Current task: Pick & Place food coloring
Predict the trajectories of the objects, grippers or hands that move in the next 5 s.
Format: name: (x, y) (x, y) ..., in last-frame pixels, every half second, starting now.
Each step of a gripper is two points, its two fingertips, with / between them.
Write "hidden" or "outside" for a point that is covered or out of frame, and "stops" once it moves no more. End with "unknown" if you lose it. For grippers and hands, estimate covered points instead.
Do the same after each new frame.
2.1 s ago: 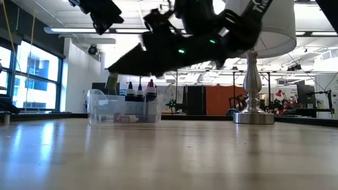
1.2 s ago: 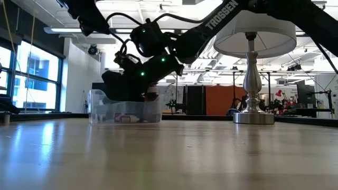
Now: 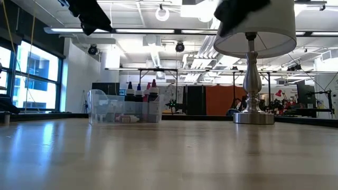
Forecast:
small dark food coloring bottle: hidden hidden hidden hidden hidden hidden hidden (111, 91) (109, 98) (111, 113) (113, 117)
robot's left gripper: (111, 29)/(110, 23) (126, 18)/(126, 12) (134, 13)/(133, 6) (137, 6)/outside (137, 6)/outside (137, 7)/outside (137, 6)/outside (135, 11)/(135, 5) (123, 15)/(121, 10) stops
robot's right gripper: (220, 31)/(215, 34) (335, 51)/(318, 62) outside outside outside (313, 94)/(309, 94) (197, 35)/(197, 36) (112, 61)/(113, 61) (91, 96)/(93, 96) (95, 96)/(100, 95) (112, 39)/(117, 36)

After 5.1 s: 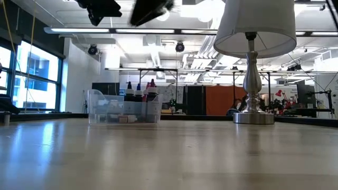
small dark food coloring bottle: hidden hidden hidden hidden hidden hidden hidden (249, 104) (175, 107) (133, 112) (137, 115)
robot's left gripper: (121, 14)/(119, 9) (121, 15)/(119, 9) (121, 16)/(120, 10) (122, 19)/(121, 13) (121, 20)/(121, 14) (121, 20)/(121, 14) (121, 19)/(121, 14) (121, 19)/(121, 14) (121, 19)/(120, 14) (114, 30)/(113, 26) (114, 31)/(113, 27)
robot's right gripper: (127, 27)/(131, 26) (248, 44)/(242, 52) outside/(327, 97) outside outside outside outside (212, 82)/(213, 85) (124, 79)/(126, 79) (127, 106)/(129, 105) (127, 107)/(131, 106)

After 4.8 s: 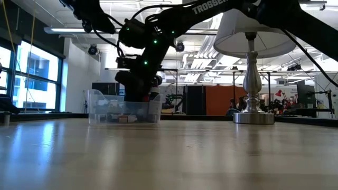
robot's left gripper: (114, 31)/(113, 27) (114, 30)/(114, 26) (114, 30)/(113, 26) (116, 27)/(116, 22) (121, 20)/(121, 14) (121, 19)/(121, 14) (121, 19)/(121, 14) (121, 19)/(121, 14) (121, 19)/(120, 14) (120, 19)/(120, 12) (120, 18)/(120, 11)
robot's right gripper: (128, 107)/(131, 106) (128, 80)/(132, 80) (227, 39)/(219, 46) outside/(323, 78) outside/(317, 101) outside/(337, 104) outside outside outside/(326, 167) outside/(305, 150) outside/(296, 73)

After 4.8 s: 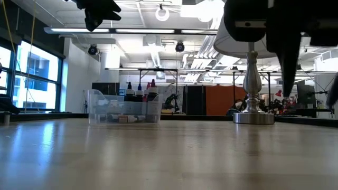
robot's left gripper: (120, 18)/(120, 11) (120, 18)/(119, 10) (118, 15)/(117, 8) (117, 17)/(115, 10) (117, 17)/(115, 10) (117, 17)/(115, 10) (117, 17)/(115, 10) (116, 18)/(114, 13) (116, 20)/(114, 14) (116, 35)/(115, 29) (138, 54)/(137, 47)
robot's right gripper: (323, 108)/(287, 99) outside/(310, 52) outside outside outside (277, 152)/(265, 150) (134, 83)/(135, 81) (116, 79)/(118, 79) (116, 85)/(121, 83) (173, 29)/(174, 34) outside

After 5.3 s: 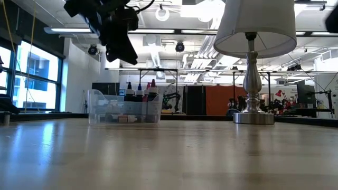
robot's left gripper: (135, 63)/(136, 58) (139, 59)/(140, 53) (140, 58)/(140, 53) (139, 58)/(140, 52) (139, 57)/(140, 51) (130, 39)/(130, 34) (116, 19)/(116, 17) (110, 25)/(110, 22) (87, 22)/(86, 18) (80, 31)/(78, 27) (90, 47)/(87, 44)
robot's right gripper: outside outside outside outside outside (151, 71)/(152, 69) (114, 85)/(117, 85) (105, 88)/(111, 86) (146, 32)/(150, 29) (224, 24)/(224, 27) (256, 41)/(253, 45)

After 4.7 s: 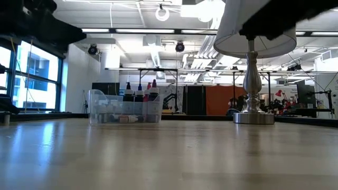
robot's left gripper: (84, 35)/(81, 31) (91, 52)/(88, 48) (92, 56)/(91, 52) stops
robot's right gripper: (239, 25)/(237, 30) (262, 56)/(258, 59) (264, 63)/(259, 65) stops

